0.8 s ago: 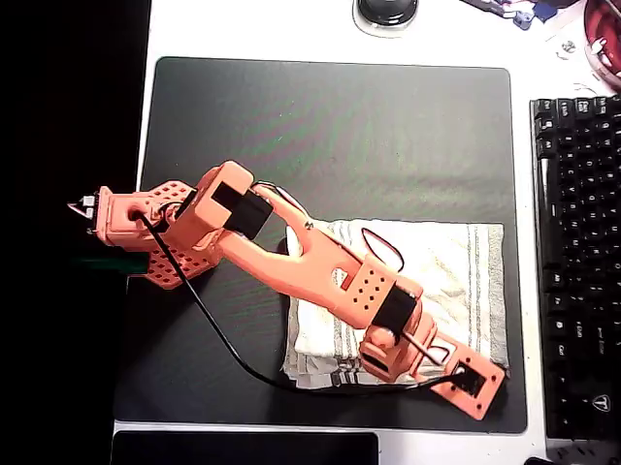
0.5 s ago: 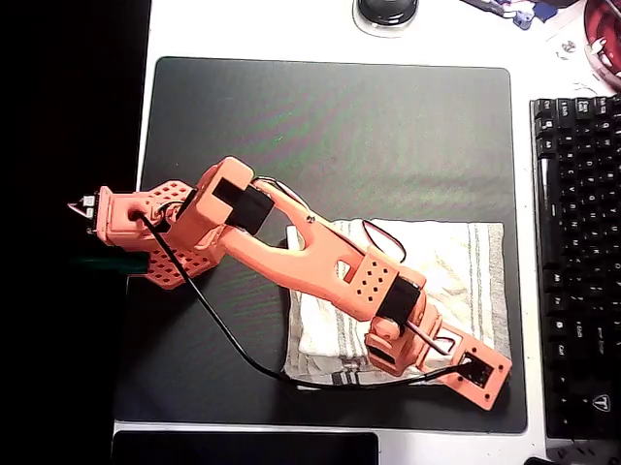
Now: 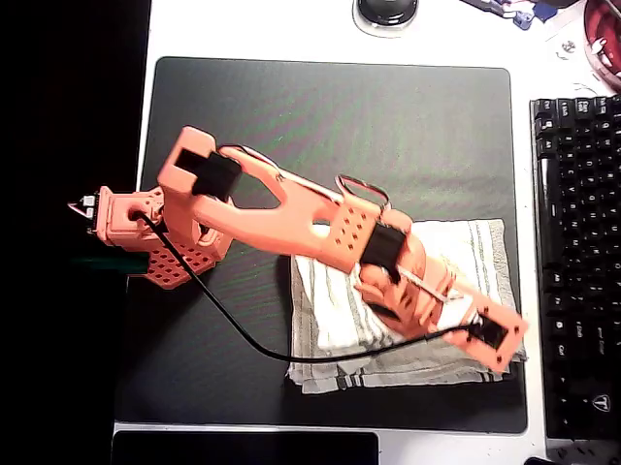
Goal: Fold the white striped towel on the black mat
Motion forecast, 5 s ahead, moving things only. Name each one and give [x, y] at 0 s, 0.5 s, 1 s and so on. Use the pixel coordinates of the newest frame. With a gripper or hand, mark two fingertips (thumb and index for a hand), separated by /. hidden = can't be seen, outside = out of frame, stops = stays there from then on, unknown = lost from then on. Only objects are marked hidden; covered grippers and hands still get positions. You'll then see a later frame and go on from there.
white striped towel: [400, 305] [402, 300] [402, 271] [408, 235] [406, 227] [405, 221] stops
human hand: outside outside [60, 459]/[83, 420] [55, 391]/[99, 326] [90, 427]/[126, 365] [106, 449]/[136, 392] [47, 418]/[76, 370] outside outside outside outside
gripper: [442, 337]/[443, 336] [445, 232]/[446, 230] [444, 142]/[444, 141] [441, 72]/[441, 71] [395, 70]/[396, 47] [453, 135]/[457, 114] [416, 116]/[417, 115] [348, 98]/[348, 98] [371, 150]/[370, 141] [359, 211]/[359, 211] [324, 236]/[324, 236]

